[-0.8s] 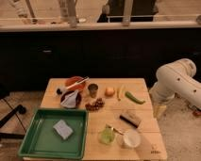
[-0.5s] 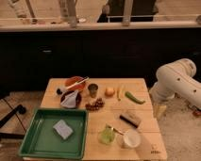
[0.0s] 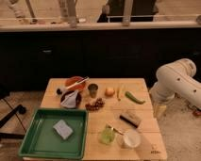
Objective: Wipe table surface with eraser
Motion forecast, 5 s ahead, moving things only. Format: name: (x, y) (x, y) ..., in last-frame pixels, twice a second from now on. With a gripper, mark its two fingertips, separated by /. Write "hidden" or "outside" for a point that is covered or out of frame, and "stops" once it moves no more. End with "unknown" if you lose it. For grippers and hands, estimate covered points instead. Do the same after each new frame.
robot's right gripper: (156, 116)/(150, 94) (156, 116)/(150, 94) (154, 117)/(150, 95) (152, 118)/(151, 96) (149, 120)/(149, 99) (145, 124)/(146, 103) (142, 125)/(143, 104) (141, 126)/(142, 105) (137, 127)/(138, 107) (134, 127)/(135, 108) (132, 127)/(134, 108)

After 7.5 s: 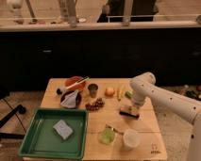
tan and black eraser: (130, 112) (129, 112) (128, 111) (127, 110) (126, 110) (127, 112) (129, 115) (135, 115) (137, 111) (132, 112) (128, 115)
robot's right gripper: (133, 111)/(134, 110) (132, 110)/(132, 109) (131, 109)/(131, 108) (130, 109)/(130, 107) (130, 108)/(130, 107) (130, 110)/(130, 109) (132, 113)/(132, 112) (138, 114)/(138, 112) (140, 109)/(140, 108) (137, 109)/(137, 108) (131, 113)/(131, 112)

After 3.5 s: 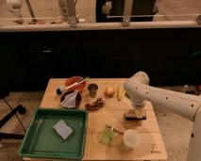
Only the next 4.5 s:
tan and black eraser: (135, 115) (137, 111) (132, 112) (128, 115) (132, 119) (132, 116) (133, 113) (133, 114) (133, 118) (133, 121)
robot's right gripper: (138, 114)/(138, 112) (140, 109)/(140, 108) (137, 109)/(137, 108) (131, 113)/(131, 112) (137, 118)/(137, 117) (142, 115)/(142, 113) (141, 111)/(141, 109) (132, 112)/(131, 110) (132, 118)/(131, 116) (138, 119)/(138, 118)

